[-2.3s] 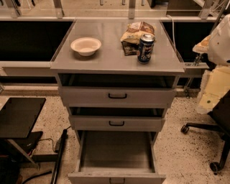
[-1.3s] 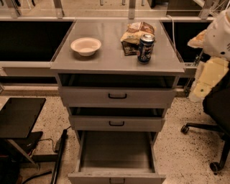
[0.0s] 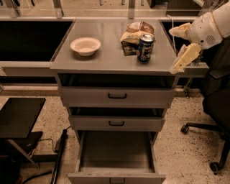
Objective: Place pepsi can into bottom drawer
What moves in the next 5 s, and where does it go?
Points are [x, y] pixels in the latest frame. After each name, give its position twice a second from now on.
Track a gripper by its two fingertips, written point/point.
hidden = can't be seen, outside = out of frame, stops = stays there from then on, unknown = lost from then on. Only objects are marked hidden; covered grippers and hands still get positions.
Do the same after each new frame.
robot gripper with yellow fingers: [172, 72]/[170, 32] [161, 59]/[169, 17] [153, 54]/[167, 11] [151, 53]/[167, 9] [157, 49]/[172, 8] [156, 49]/[172, 11] [152, 51]/[167, 20] [144, 53]/[155, 30] [138, 54]/[145, 34] [136, 53]/[142, 35] [134, 49]/[138, 38]

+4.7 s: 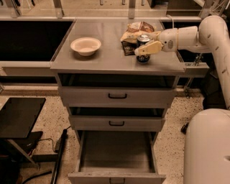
blue pepsi can: [143, 49] [143, 50] [143, 50] [154, 49] [165, 51] [177, 54] [180, 56] [170, 80] [150, 115] [146, 123] [147, 125]
robot gripper with yellow fingers: [135, 52]/[142, 35] [135, 49]/[138, 38] [135, 47]/[138, 40] [146, 47]/[148, 37] [157, 49]/[160, 36] [169, 52]/[172, 37] [172, 53]/[175, 38] [162, 79]/[164, 63] [143, 116]/[144, 101] [139, 124]/[140, 109] [139, 125]/[141, 111]

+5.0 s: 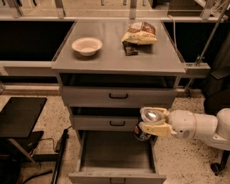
blue pepsi can: [147, 125] [141, 128] [135, 132] [131, 137] [128, 142] [128, 144] [127, 147] [129, 145] [130, 145] [130, 148] [129, 155]
robot gripper with yellow fingers: [139, 125]/[141, 111] [134, 129]/[136, 116] [129, 132]/[132, 121] [125, 136]/[128, 126] [122, 141]/[125, 132] [121, 144]/[125, 135] [120, 146]/[125, 138] [122, 144]/[127, 136] [123, 144]/[129, 136] [123, 146]/[130, 139] [122, 153]/[129, 147]

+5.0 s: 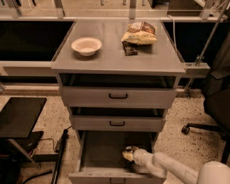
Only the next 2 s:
blue pepsi can: [129, 155] [129, 155] [129, 155] [129, 158] [128, 164]
robot gripper with yellow fingers: [122, 153]/[129, 147] [122, 154]/[129, 147] [122, 154]/[129, 147] [121, 155]/[131, 147] [118, 158]/[135, 145]

